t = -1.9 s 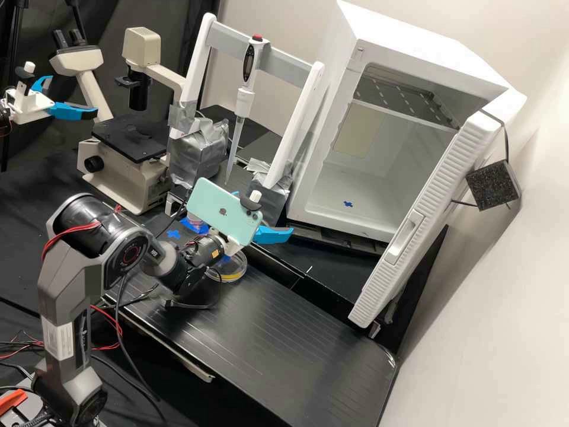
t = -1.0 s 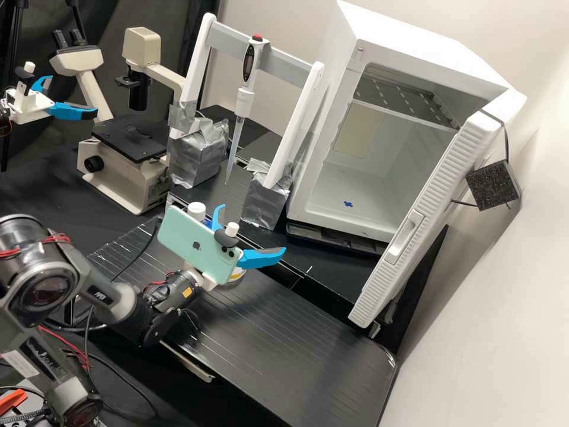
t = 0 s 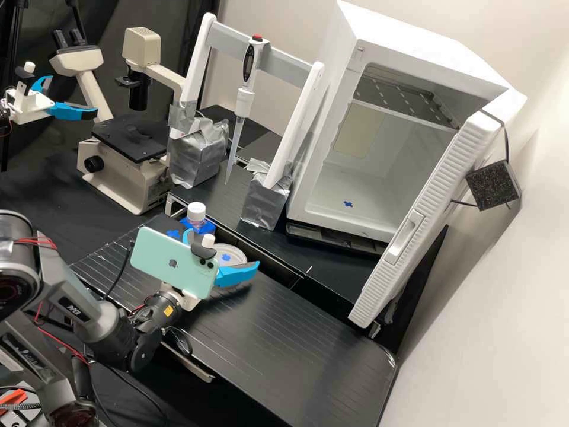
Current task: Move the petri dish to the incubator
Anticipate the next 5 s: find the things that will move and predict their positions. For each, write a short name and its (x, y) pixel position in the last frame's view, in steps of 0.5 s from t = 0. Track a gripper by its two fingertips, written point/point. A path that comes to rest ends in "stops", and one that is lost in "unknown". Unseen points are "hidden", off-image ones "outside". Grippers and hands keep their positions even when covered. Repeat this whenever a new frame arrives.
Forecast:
clear petri dish with blue tape mark: (225, 262) (224, 262) (224, 262) (228, 261) (231, 261) (234, 261) (237, 262) stops
robot's right gripper: (257, 266)/(195, 234) (252, 267)/(189, 236) (260, 275)/(200, 241) (264, 273)/(205, 239) (268, 275)/(210, 240) (268, 275)/(210, 241) (274, 278)/(219, 243) (270, 272)/(213, 239) (260, 262)/(199, 235) (254, 261)/(190, 237) (253, 261)/(187, 235)

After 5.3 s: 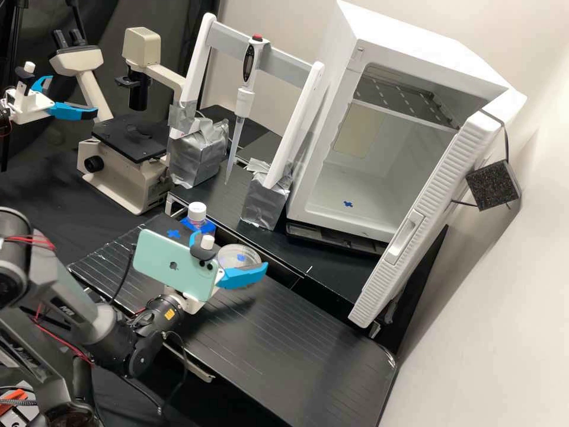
clear petri dish with blue tape mark: (239, 263) (239, 263) (239, 263) (239, 263) (239, 263) (240, 263) (269, 251) (305, 236) (341, 221) hidden hidden
robot's right gripper: (266, 269)/(205, 237) (275, 290)/(221, 250) (268, 281)/(211, 246) (264, 276)/(220, 248) (262, 273)/(218, 245) (263, 274)/(220, 246) (264, 275)/(220, 246) (296, 266)/(255, 231) (361, 241)/(323, 204) (380, 218)/(342, 188) (380, 210)/(342, 183)

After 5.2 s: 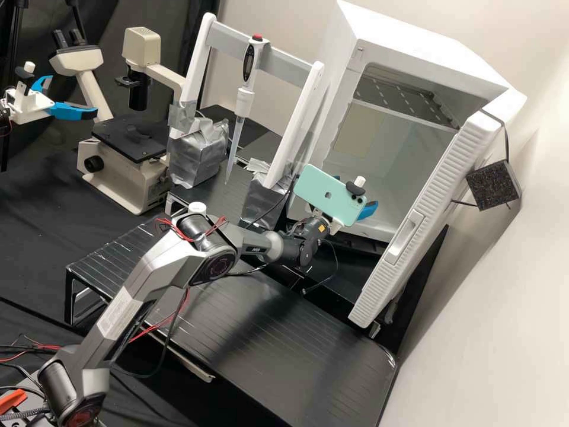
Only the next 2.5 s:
robot's right gripper: (377, 204)/(339, 178) (374, 213)/(327, 181) (372, 213)/(324, 181) (369, 222)/(318, 188) (359, 247)/(307, 204) (296, 251)/(240, 203)

